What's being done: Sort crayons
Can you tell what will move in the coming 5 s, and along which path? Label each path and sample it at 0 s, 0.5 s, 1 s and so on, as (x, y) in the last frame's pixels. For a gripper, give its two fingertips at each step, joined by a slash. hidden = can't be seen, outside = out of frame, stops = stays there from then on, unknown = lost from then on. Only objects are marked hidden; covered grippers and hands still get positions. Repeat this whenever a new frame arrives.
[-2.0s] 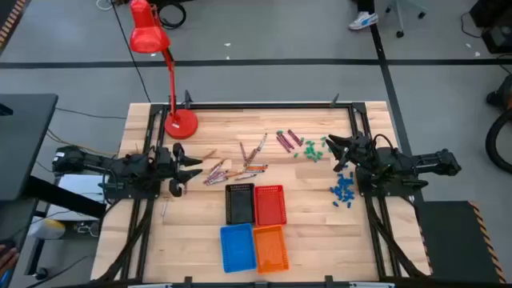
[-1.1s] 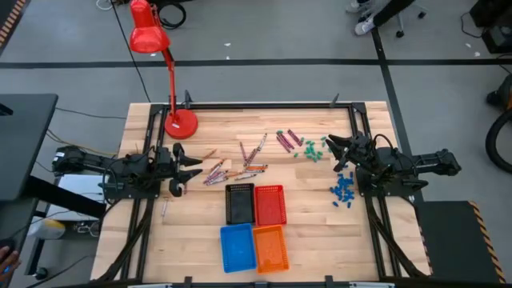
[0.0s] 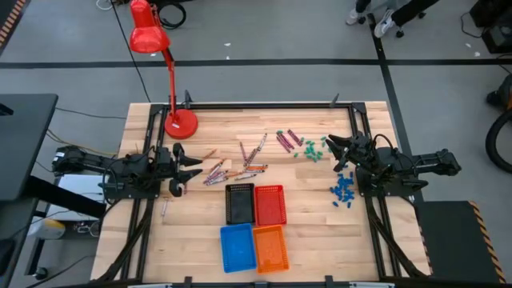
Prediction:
robot's left gripper: (202, 163)/(202, 171) (202, 163)/(202, 171) (197, 156)/(196, 165) (193, 153)/(191, 161) (200, 141)/(201, 149) (215, 137)/(219, 144) (221, 143)/(225, 150) (221, 149)/(225, 157) stops
robot's right gripper: (325, 140)/(328, 136) (325, 140)/(328, 136) (326, 138)/(329, 134) (330, 133)/(333, 129) (321, 141)/(323, 137) (305, 146)/(308, 142) (280, 146)/(283, 141) (280, 143)/(283, 138) (294, 137)/(297, 133) (273, 146)/(276, 141) (260, 141)/(264, 136)

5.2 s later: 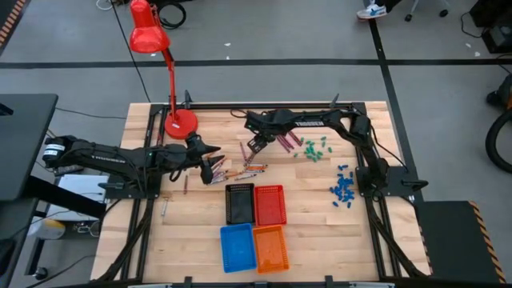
robot's left gripper: (221, 148)/(224, 156) (220, 148)/(224, 155) (221, 153)/(223, 162) (222, 157)/(223, 166) (222, 158)/(223, 166) (222, 158)/(223, 166) (222, 158)/(223, 166) (222, 157)/(223, 166) (219, 160)/(221, 168) (213, 166)/(215, 173) (213, 170)/(215, 178)
robot's right gripper: (261, 142)/(267, 137) (257, 139)/(265, 136) (258, 141)/(266, 139) (259, 144)/(267, 143) (260, 147)/(266, 146) (261, 149)/(264, 149) (261, 149)/(263, 148) (262, 149)/(264, 148) (260, 151)/(262, 150) (247, 167)/(248, 166) (242, 187)/(244, 186)

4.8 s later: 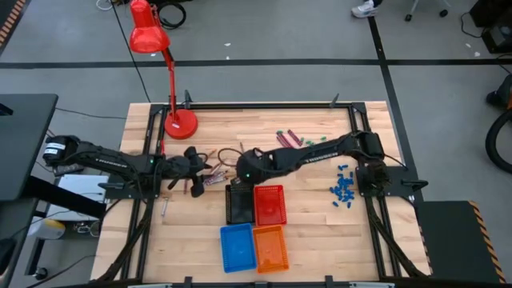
robot's left gripper: (213, 168)/(215, 176) (214, 173)/(215, 181) (214, 176)/(215, 184) (214, 176)/(215, 184) (214, 176)/(214, 185) (211, 178)/(212, 187) (213, 179)/(213, 187) (208, 175)/(210, 182) (204, 174)/(207, 181) (203, 162)/(207, 168) (200, 156)/(205, 162)
robot's right gripper: (242, 181)/(244, 180) (239, 193)/(241, 192) (235, 199)/(237, 199) (239, 209)/(242, 208) (239, 207)/(244, 205) (248, 184)/(252, 180) (261, 149)/(263, 147) (270, 120)/(270, 120) (258, 132)/(258, 132) (245, 140)/(245, 140) (256, 155)/(256, 155)

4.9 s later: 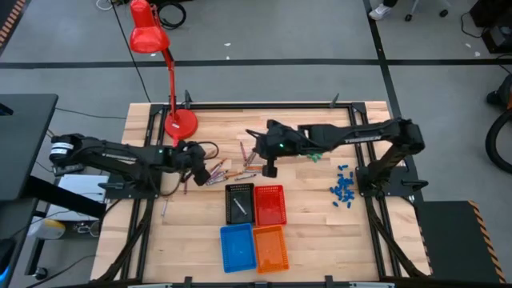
orange-brown crayon: (208, 155) (208, 155) (208, 155) (208, 155) (209, 155) (212, 154) (223, 152) (238, 150) (242, 151) stops
robot's left gripper: (201, 157)/(206, 163) (203, 153)/(207, 159) (203, 155)/(207, 160) (204, 157)/(205, 159) (205, 158)/(205, 159) (208, 156)/(209, 157) (222, 154)/(223, 155) (237, 151)/(237, 152) (242, 151)/(242, 153) stops
robot's right gripper: (253, 152)/(253, 152) (258, 169)/(258, 169) (258, 171)/(258, 171) (257, 167)/(257, 167) (257, 164)/(257, 163) (253, 162)/(253, 157) (249, 161)/(251, 152) (247, 154)/(250, 146) (244, 155)/(246, 146) stops

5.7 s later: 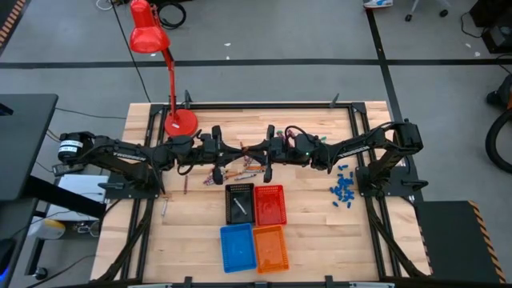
orange-brown crayon: (243, 150) (244, 155) (245, 160) (249, 183) (256, 216) (254, 244) (256, 254) hidden hidden hidden (262, 257)
robot's left gripper: (244, 152)/(244, 154) (244, 150)/(244, 160) (239, 162)/(239, 172) (233, 171)/(233, 182) (228, 188)/(227, 199) (225, 196)/(223, 207) (218, 197)/(217, 208) (218, 198)/(217, 209) (217, 201)/(216, 211) (217, 200)/(216, 211) (217, 182)/(218, 193)
robot's right gripper: (242, 150)/(242, 149) (242, 150)/(242, 148) (243, 159)/(243, 158) (246, 186)/(246, 185) (258, 220)/(259, 219) (248, 245)/(249, 244) (259, 248)/(260, 247) (263, 255)/(265, 254) (266, 256)/(270, 255) (262, 240)/(266, 237) (259, 195)/(263, 191)

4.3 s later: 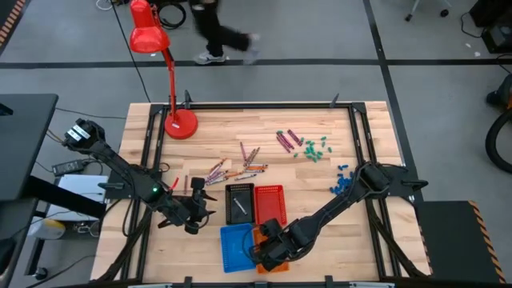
robot's left gripper: (217, 201)/(216, 212) (217, 192)/(216, 202) (204, 174)/(208, 182) (195, 175)/(202, 180) (193, 175)/(200, 181) (185, 178)/(194, 181) (182, 181)/(190, 184) (181, 183)/(189, 185) (184, 184)/(186, 185) (185, 184)/(187, 184) (198, 173)/(199, 174)
robot's right gripper: (263, 251)/(268, 249) (263, 212)/(268, 208) (258, 180)/(261, 176) (261, 176)/(262, 171) (277, 165)/(279, 160) (275, 175)/(275, 170) stops

